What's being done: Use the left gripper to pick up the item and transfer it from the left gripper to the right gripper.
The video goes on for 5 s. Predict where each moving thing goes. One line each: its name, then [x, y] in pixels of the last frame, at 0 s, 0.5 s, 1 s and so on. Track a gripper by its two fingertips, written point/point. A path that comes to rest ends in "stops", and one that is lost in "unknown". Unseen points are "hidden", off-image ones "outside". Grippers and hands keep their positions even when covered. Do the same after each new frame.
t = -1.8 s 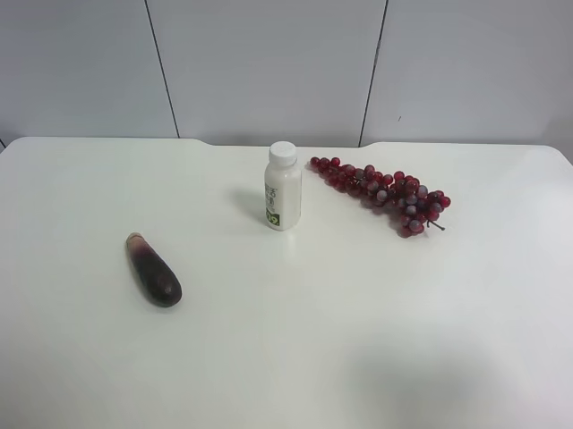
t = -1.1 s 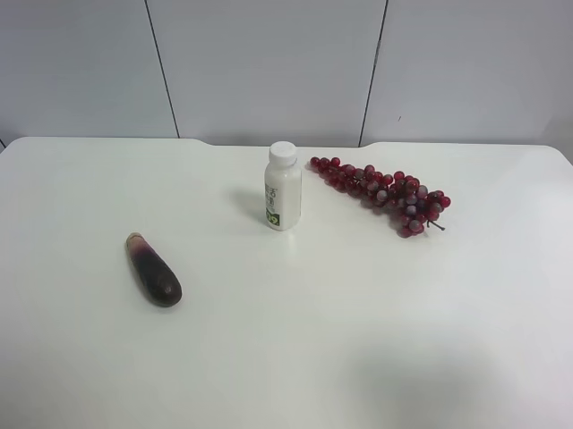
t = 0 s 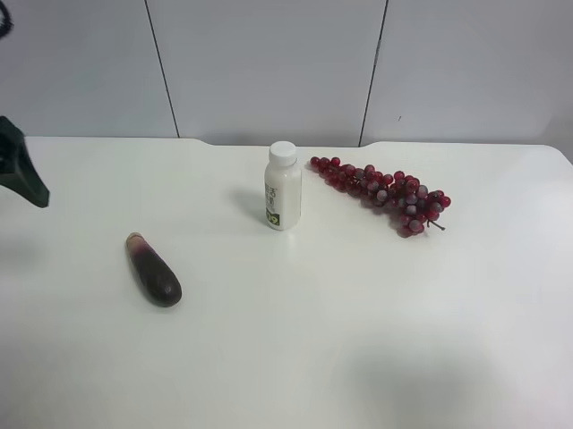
purple eggplant: [154, 271] [154, 271] [154, 271] [154, 271] [156, 270] [150, 245] [137, 242] [149, 259] [171, 274] [182, 281] [183, 281]
left gripper: [0, 246]/[46, 207] [73, 271]/[138, 235] [123, 297]/[197, 261] [134, 314]/[201, 280] [147, 305]/[191, 283] [140, 280]/[177, 265] [135, 281]/[139, 266] [147, 309]/[128, 288] [160, 328]/[145, 302] [166, 337]/[153, 308] [166, 337]/[153, 308]

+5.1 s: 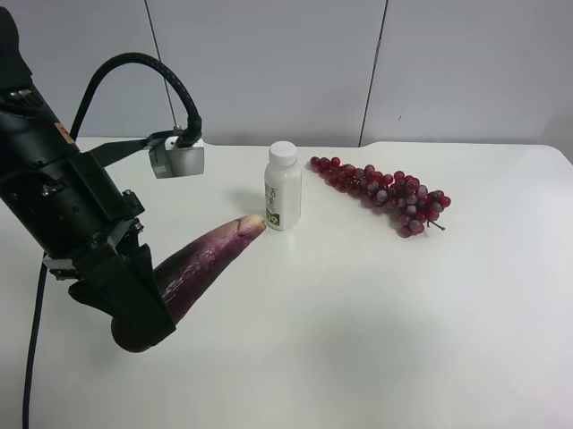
purple eggplant: [183, 281] [202, 240] [205, 242] [206, 243] [207, 243] [208, 242] [211, 248] [213, 254] [212, 257] [213, 258] [217, 259]
left gripper: [166, 337]/[153, 308] [188, 295]/[175, 271] [192, 296]/[178, 272] [193, 296]/[180, 273] [195, 295]/[181, 272] [196, 294]/[182, 272] [195, 296]/[181, 273] [194, 299]/[179, 274] [200, 292]/[161, 251] [174, 226]/[125, 186] outside
right gripper: outside [482, 237]/[536, 145] [379, 266]/[386, 145] [327, 272]/[308, 147] [305, 276]/[278, 155] [281, 287]/[247, 166] [265, 268]/[242, 194] [258, 249]/[246, 215] [257, 251]/[245, 217] stops

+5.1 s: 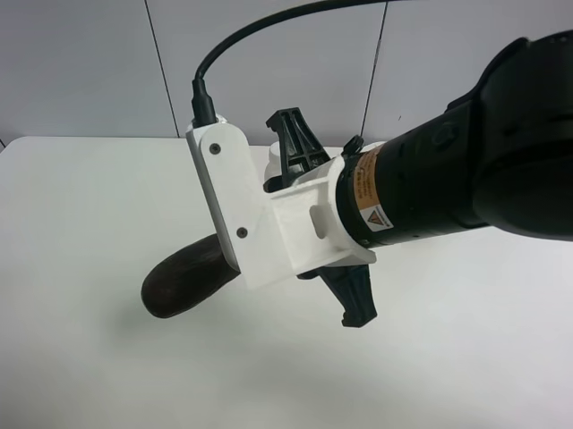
purple eggplant: [218, 259] [218, 259] [216, 260] [221, 240] [259, 182] [327, 43] [443, 56] [431, 196] [433, 239] [426, 265] [425, 280]
right gripper: [261, 253]/[250, 219] [261, 253]/[250, 219] [260, 256]/[251, 223] [265, 258]/[266, 221] [293, 222]/[308, 190] [350, 103]/[369, 80] [456, 100]/[475, 76] [451, 232]/[466, 210] [452, 273]/[466, 252] [447, 297]/[459, 276] [438, 312]/[462, 286]

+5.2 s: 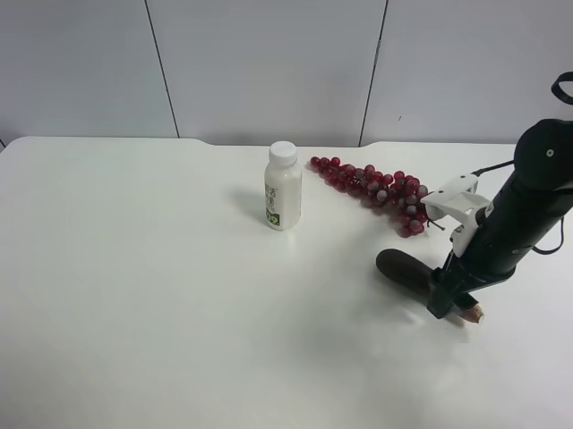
purple eggplant: [426, 282] [426, 287] [412, 312] [411, 312] [416, 302] stops
right gripper: [434, 315]/[466, 286] [436, 294]/[481, 266] [504, 260]/[551, 232] outside outside outside outside outside outside outside outside

